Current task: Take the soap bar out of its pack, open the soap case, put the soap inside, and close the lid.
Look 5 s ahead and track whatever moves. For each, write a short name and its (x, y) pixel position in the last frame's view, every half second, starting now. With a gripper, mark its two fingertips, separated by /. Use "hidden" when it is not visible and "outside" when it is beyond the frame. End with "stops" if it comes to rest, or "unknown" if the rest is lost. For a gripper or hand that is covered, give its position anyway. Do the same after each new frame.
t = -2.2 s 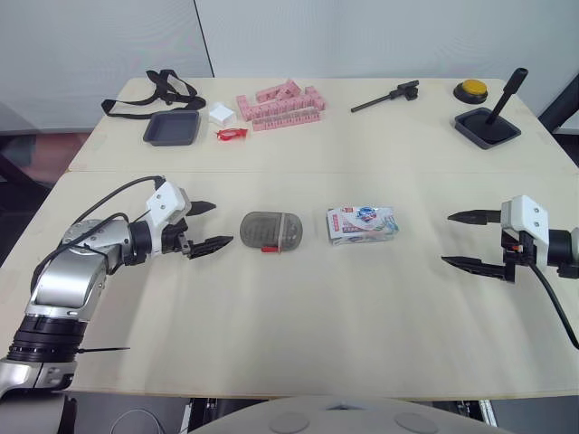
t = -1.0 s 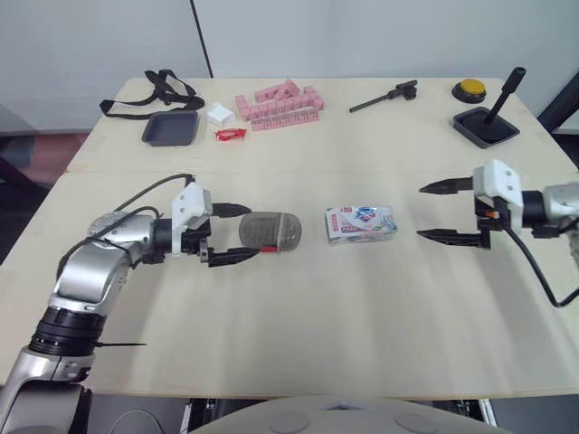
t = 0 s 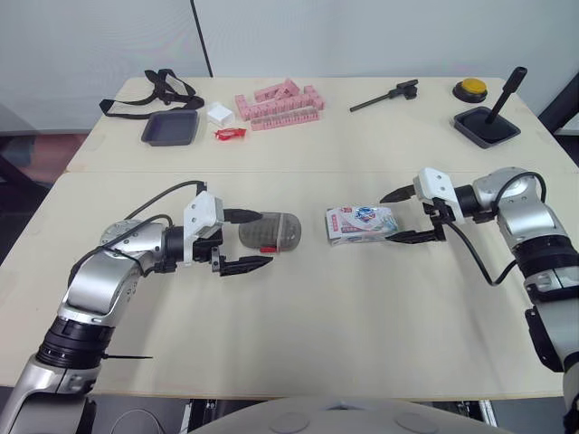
white printed soap pack: (362, 224) (362, 224) (359, 225) (358, 225) (369, 224) (387, 225) (399, 226) (403, 229) (413, 228) (428, 222) (457, 208)
green soap bar: hidden hidden hidden (349, 231) (359, 230) (376, 230) (387, 232) (390, 233) stops
right gripper: (379, 202)/(385, 238) (375, 204)/(381, 242) (376, 207)/(378, 238) (381, 210)/(378, 230) (394, 208)/(392, 228) (415, 208)/(413, 228) (429, 209)/(427, 230) (436, 211)/(432, 225) (447, 211)/(443, 220) (463, 206)/(459, 215) (486, 207)/(483, 214)

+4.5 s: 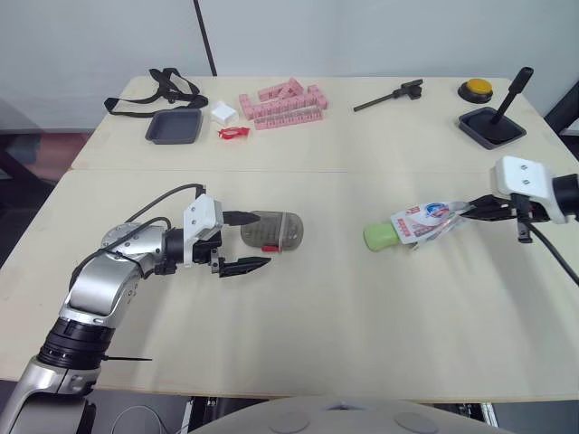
white printed soap pack: (428, 222) (457, 208) (486, 194) (493, 190) (487, 193) (486, 195) (486, 196) stops
left gripper: (261, 218)/(271, 259) (264, 219)/(274, 262) (267, 220)/(276, 264) (266, 220)/(276, 263) (266, 220)/(276, 263) (262, 212)/(268, 254) (257, 201)/(259, 242) (263, 210)/(260, 248) (269, 214)/(265, 251) stops
right gripper: (463, 206)/(459, 215) (486, 207)/(483, 214) (509, 208)/(506, 213) (507, 208)/(504, 213) (517, 201)/(485, 211) (480, 217)/(457, 245) (431, 241)/(429, 288) (426, 246)/(426, 293) (426, 248)/(424, 295) stops

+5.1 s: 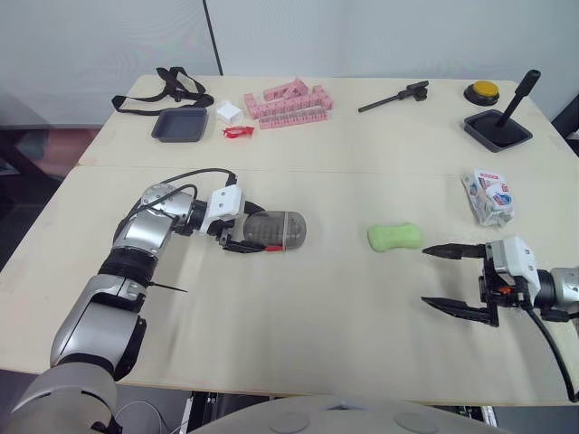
white printed soap pack: (489, 198) (489, 198) (489, 198) (497, 200) (500, 202) stops
translucent grey soap case body with red clip: (267, 230) (267, 230) (280, 229) (303, 227) (309, 228) (310, 228) (310, 229) (311, 231) (308, 232) (307, 233) (304, 238)
translucent grey soap case lid: (296, 231) (296, 231) (311, 229) (339, 226) (345, 229) (346, 229) (346, 230) (348, 234) (352, 236) (382, 243) (464, 233)
grey ribbed soap tray: (275, 231) (275, 231) (289, 230) (314, 228) (320, 229) (321, 229) (321, 230) (321, 232) (318, 233) (315, 234) (311, 238)
left gripper: (268, 213)/(267, 248) (268, 213)/(267, 248) (280, 207)/(280, 248) (306, 204)/(307, 249) (313, 205)/(313, 251) (313, 205)/(313, 251) (313, 206)/(312, 252) (314, 207)/(313, 254) (311, 209)/(309, 254) (310, 210)/(307, 255) (306, 214)/(304, 259)
right gripper: (422, 251)/(421, 297) (412, 243)/(415, 296) (409, 231)/(404, 272) (371, 219)/(359, 235) (357, 222)/(342, 230) (350, 224)/(338, 227) (347, 226)/(339, 226) (348, 230)/(342, 230) (353, 232)/(347, 232) (383, 240)/(377, 240) (459, 231)/(454, 231)

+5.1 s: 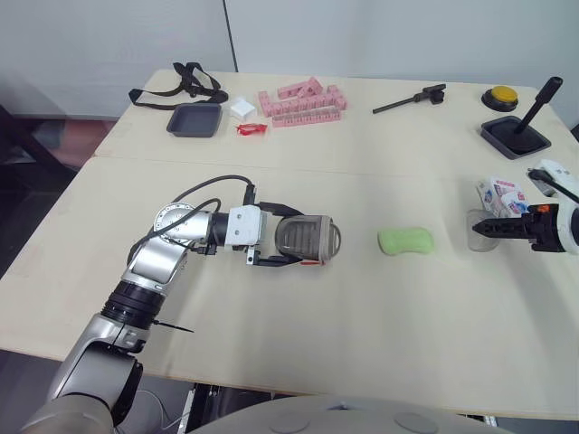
translucent grey soap case body with red clip: (303, 239) (300, 240) (299, 240) (297, 229) (297, 225) (302, 229) (307, 233) (311, 230) (311, 226) (296, 225) (279, 227)
translucent grey soap case lid: (482, 230) (474, 227) (456, 226) (455, 227) (453, 227) (450, 226) stops
grey ribbed soap tray: (310, 239) (308, 240) (307, 240) (304, 229) (304, 225) (307, 231) (311, 235) (317, 234) (321, 231) (333, 239) (336, 242)
left gripper: (305, 215)/(303, 259) (302, 218)/(300, 261) (300, 218)/(299, 262) (297, 208)/(297, 251) (297, 204)/(297, 246) (302, 209)/(301, 249) (306, 213)/(305, 252) (310, 212)/(307, 249) (309, 209)/(306, 244) (293, 209)/(291, 242) (279, 210)/(275, 244)
right gripper: (476, 229)/(471, 228) (467, 226)/(462, 224) (448, 225)/(443, 223) (427, 226)/(421, 250) (411, 232)/(403, 273) (401, 248)/(392, 292) (393, 262)/(383, 309) (389, 263)/(380, 310) (391, 262)/(381, 306) stops

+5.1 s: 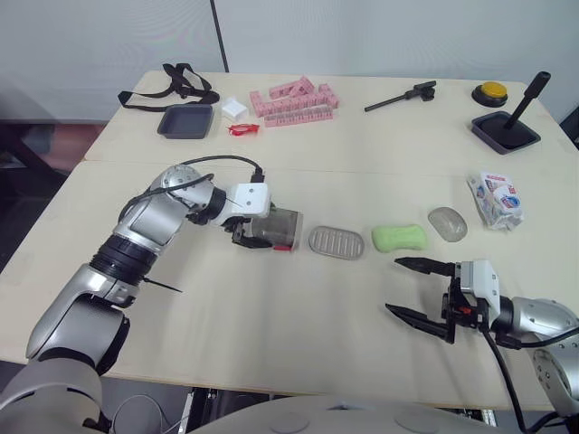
white printed soap pack: (496, 201) (496, 201) (492, 199) (489, 197) stops
green soap bar: (400, 238) (400, 238) (397, 237) (395, 236) (394, 236) (393, 235) (390, 232) (379, 219) (350, 225) (332, 235) (331, 240)
left gripper: (277, 210)/(272, 245) (277, 210)/(271, 249) (262, 218)/(264, 260) (249, 226)/(258, 272) (244, 238)/(252, 286) (239, 249)/(245, 299) (235, 257)/(241, 309) (236, 252)/(243, 303) (236, 249)/(245, 299) (237, 247)/(248, 295) (240, 244)/(252, 292)
right gripper: (394, 260)/(385, 304) (394, 263)/(386, 307) (404, 240)/(398, 286) (409, 221)/(406, 268) (399, 219)/(400, 262) (390, 218)/(394, 257) (380, 215)/(387, 250) (371, 207)/(374, 233) (343, 214)/(343, 238) (327, 223)/(324, 248) (326, 225)/(322, 252)

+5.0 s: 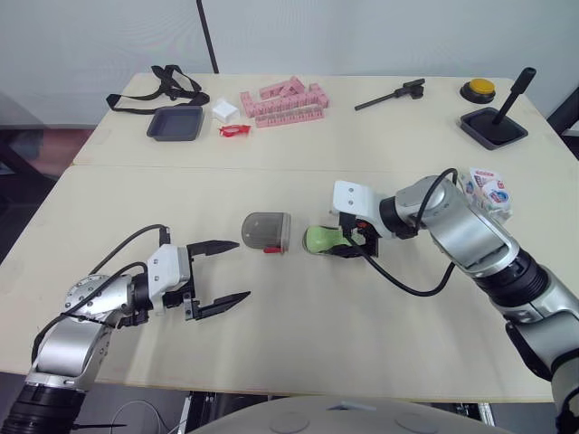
left gripper: (240, 244)/(252, 292) (242, 227)/(253, 273) (257, 203)/(261, 247) (264, 206)/(265, 248) (272, 209)/(269, 249) (275, 209)/(271, 246) (274, 210)/(271, 245) (275, 212)/(271, 247) stops
right gripper: (326, 225)/(322, 252) (341, 213)/(337, 254) (374, 245)/(362, 287) (379, 247)/(365, 287) (384, 250)/(368, 288) (386, 253)/(369, 291) (386, 256)/(370, 294) (366, 229)/(356, 269) (346, 216)/(340, 255) (335, 224)/(329, 260) (335, 226)/(330, 257)

